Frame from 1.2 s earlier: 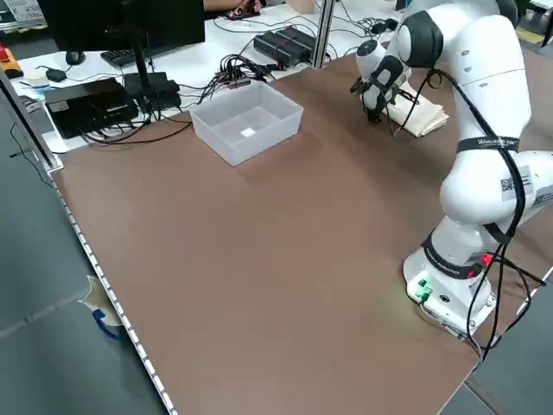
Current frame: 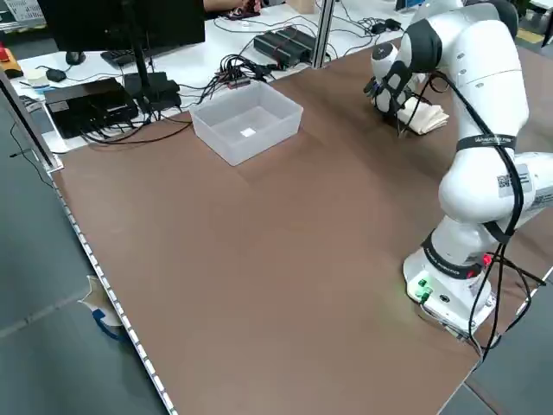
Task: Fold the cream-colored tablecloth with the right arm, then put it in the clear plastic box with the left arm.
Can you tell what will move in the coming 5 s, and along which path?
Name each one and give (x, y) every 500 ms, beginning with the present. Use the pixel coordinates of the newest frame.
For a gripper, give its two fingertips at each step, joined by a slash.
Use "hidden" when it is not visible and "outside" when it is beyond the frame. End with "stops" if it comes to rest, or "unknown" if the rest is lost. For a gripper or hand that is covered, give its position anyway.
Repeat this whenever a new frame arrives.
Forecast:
folded cream tablecloth: (415, 110) (414, 104) (413, 99) (405, 92) (382, 87) (353, 86) (325, 85) (297, 94) (270, 105) (262, 110) (254, 113)
robot gripper: (409, 99)/(414, 95) (405, 91)/(411, 87) (402, 83)/(407, 79) (391, 74)/(397, 71) (367, 67)/(374, 65) (339, 63)/(345, 60) (311, 58)/(317, 55) (286, 67)/(292, 65) (262, 80)/(268, 78) (257, 86)/(263, 85) (252, 92)/(258, 90)

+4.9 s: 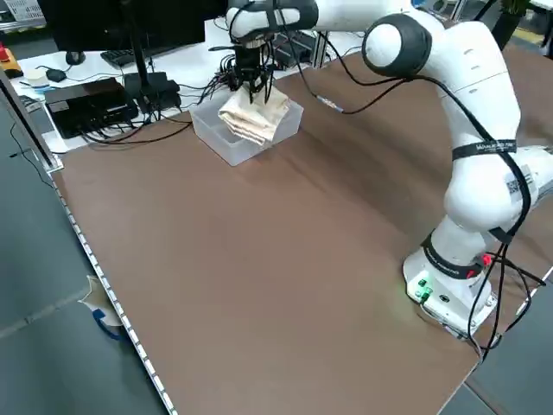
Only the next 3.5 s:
robot gripper: (252, 92)/(258, 90) (251, 94)/(257, 92) (248, 94)/(258, 94) (237, 86)/(264, 90) (243, 47)/(274, 48) (253, 23)/(286, 22) (270, 24)/(302, 19) (287, 24)/(317, 17)

